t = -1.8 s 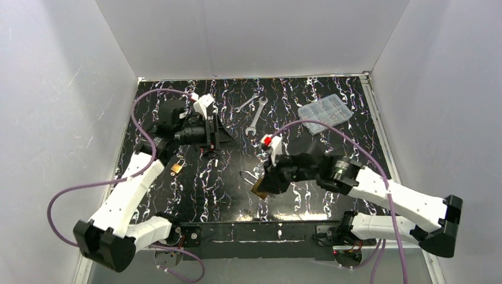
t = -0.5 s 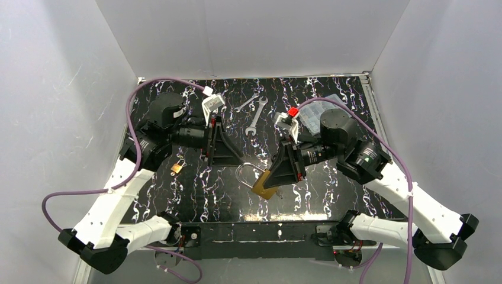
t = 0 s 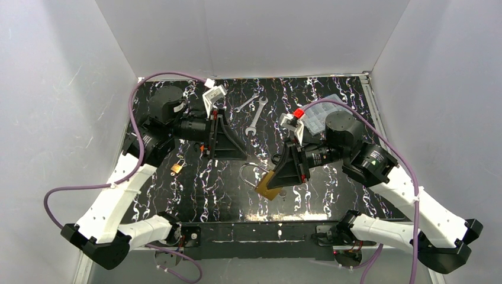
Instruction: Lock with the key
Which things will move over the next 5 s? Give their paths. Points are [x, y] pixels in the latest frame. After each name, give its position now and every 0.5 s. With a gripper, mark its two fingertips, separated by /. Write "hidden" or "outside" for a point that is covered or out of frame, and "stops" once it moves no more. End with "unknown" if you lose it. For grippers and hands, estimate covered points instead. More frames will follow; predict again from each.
large brass padlock: [264, 182] [264, 178] [264, 172] [266, 158] [272, 139] [276, 126] [276, 122] [273, 129] [274, 147] [274, 156] [272, 159]
left gripper: [248, 155]/[246, 158] [249, 167]/[248, 173] [254, 164]/[252, 168] [260, 154]/[259, 158] [265, 137]/[263, 141] [268, 123]/[267, 127] [268, 117]/[266, 121] [263, 123]/[262, 127] [256, 146]/[254, 150] [252, 157]/[251, 160] [253, 157]/[252, 161]
right gripper: [267, 185]/[270, 188] [267, 181]/[270, 185] [265, 176]/[268, 179] [271, 153]/[271, 169] [277, 129]/[272, 152] [284, 118]/[271, 138] [284, 116]/[271, 128] [278, 126]/[271, 133] [275, 146]/[273, 152] [274, 156]/[272, 161] [272, 160]/[270, 163]

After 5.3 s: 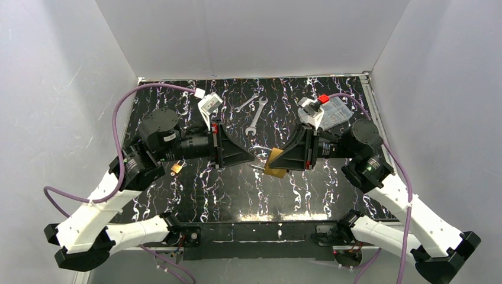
large brass padlock: [271, 162] [268, 158] [265, 156] [263, 156] [258, 156] [255, 154] [254, 153] [257, 151] [259, 150] [261, 149] [262, 147]
left gripper: [256, 157]/[254, 160] [251, 151]/[249, 155] [247, 148]/[246, 152] [244, 150]/[244, 153] [239, 150]/[238, 154] [235, 152]/[234, 155] [234, 153]/[233, 157] [240, 153]/[239, 157] [245, 153]/[244, 157] [247, 151]/[246, 155] [248, 149]/[247, 153]
right gripper: [270, 162]/[268, 166] [265, 159]/[264, 163] [262, 157]/[261, 161] [259, 156]/[259, 160] [255, 155]/[254, 159] [251, 153]/[251, 157] [250, 151]/[250, 155] [252, 147]/[252, 151] [253, 146]/[253, 150] stops

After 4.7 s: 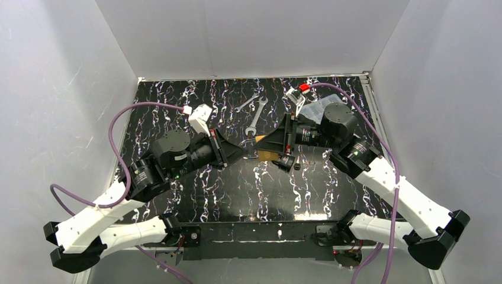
large brass padlock: [262, 148] [263, 147] [262, 150] [261, 153] [261, 156] [253, 157] [244, 158] [252, 144] [257, 133] stops
left gripper: [247, 150]/[246, 154] [249, 148]/[248, 152] [249, 153]/[248, 157] [249, 157]/[248, 161] [249, 162]/[248, 166] [245, 157]/[244, 161] [240, 150]/[239, 154] [245, 136]/[244, 140] [249, 122]/[248, 126] stops
right gripper: [254, 144]/[255, 148] [256, 143]/[256, 147] [255, 146]/[255, 150] [253, 150]/[254, 154] [252, 153]/[253, 157] [257, 146]/[258, 150] [263, 138]/[264, 141] [267, 138]/[267, 143] [268, 141]/[269, 145] [271, 141]/[272, 145] [273, 146]/[274, 150]

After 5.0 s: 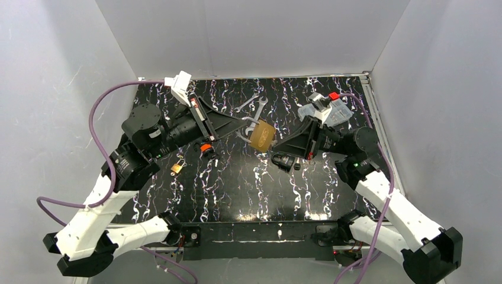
large brass padlock: [258, 134] [245, 130] [256, 166] [264, 185] [265, 191] stops
orange padlock: [205, 147] [205, 147] hidden [205, 147] [205, 147] hidden hidden [205, 147] [205, 147] [206, 147] [216, 146]
silver key: [274, 143] hidden [280, 184] [280, 186] [279, 187] stops
black-headed keys: [210, 155] [210, 155] hidden hidden hidden hidden hidden [210, 155] [210, 155] [212, 155] [224, 153]
left gripper: [249, 120]/[248, 124] [237, 118]/[236, 122] [253, 151]/[252, 155] [262, 170]/[260, 172] [260, 175]/[255, 179] [257, 176]/[245, 181] [235, 153]/[221, 162] [220, 140]/[204, 150] [218, 142]/[201, 152] [217, 142]/[203, 152] [225, 142]/[215, 151]
right gripper: [273, 146]/[274, 150] [274, 162]/[275, 165] [280, 180]/[280, 183] [282, 188]/[283, 191] [280, 189]/[281, 192] [278, 189]/[279, 193] [278, 183]/[281, 188] [278, 179]/[283, 184] [278, 180]/[282, 184] [275, 176]/[279, 181] [261, 165]/[265, 170]

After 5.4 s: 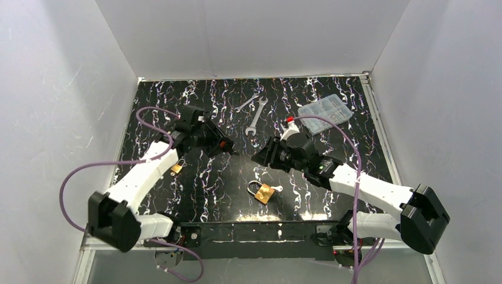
orange padlock: [223, 144] hidden hidden hidden [265, 132] [260, 147] [258, 156] [256, 157] stops
black-headed keys: [232, 151] hidden hidden hidden hidden [271, 170] [272, 171] [271, 173] [270, 175] [271, 178] [273, 178]
left gripper: [230, 142]/[223, 151] [246, 142]/[241, 150] [255, 136]/[250, 145] [263, 131]/[258, 140] [261, 130]/[249, 145] [257, 141]/[246, 154] [252, 150]/[245, 162] [251, 152]/[246, 165] [251, 153]/[247, 164] [251, 153]/[248, 158] [250, 151]/[248, 155]
right gripper: [252, 157]/[256, 162] [249, 144]/[255, 153] [250, 139]/[256, 149] [252, 135]/[256, 145] [259, 135]/[263, 142] [262, 149]/[262, 154] [261, 158]/[260, 163] [259, 158]/[258, 163] [256, 160]/[255, 165] stops

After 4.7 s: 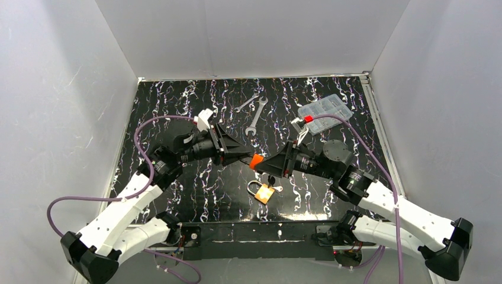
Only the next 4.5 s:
left gripper: [253, 151]/[249, 156] [249, 151]/[247, 155] [246, 154]/[245, 158] [246, 158]/[244, 161] [244, 158]/[243, 161] [245, 159]/[243, 163] [244, 163]/[243, 167] [243, 164]/[242, 168] stops

